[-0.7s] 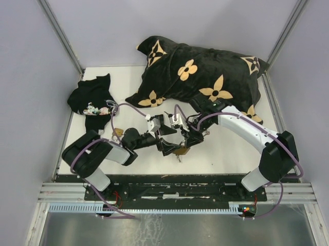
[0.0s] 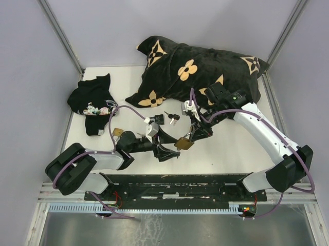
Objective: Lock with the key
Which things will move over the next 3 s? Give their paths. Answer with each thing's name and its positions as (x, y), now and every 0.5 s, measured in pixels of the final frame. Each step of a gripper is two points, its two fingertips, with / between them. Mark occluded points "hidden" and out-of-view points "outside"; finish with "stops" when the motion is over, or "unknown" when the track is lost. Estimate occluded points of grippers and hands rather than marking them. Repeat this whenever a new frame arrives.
large brass padlock: (186, 142) (189, 139) (192, 136) (192, 135) (180, 143) stops
silver keys: (178, 154) (175, 150) (171, 145) (168, 141) (164, 141) stops
robot's left gripper: (178, 141)/(179, 153) (181, 146)/(181, 147) (174, 144)/(174, 144) (164, 139)/(169, 139) (148, 127)/(160, 131) (147, 120)/(160, 122) (142, 84)/(157, 88)
robot's right gripper: (190, 140)/(190, 139) (190, 138)/(189, 137) (200, 129)/(200, 127) (197, 137)/(197, 136) (180, 142)/(183, 141) (190, 137)/(197, 128) (206, 89)/(223, 72)

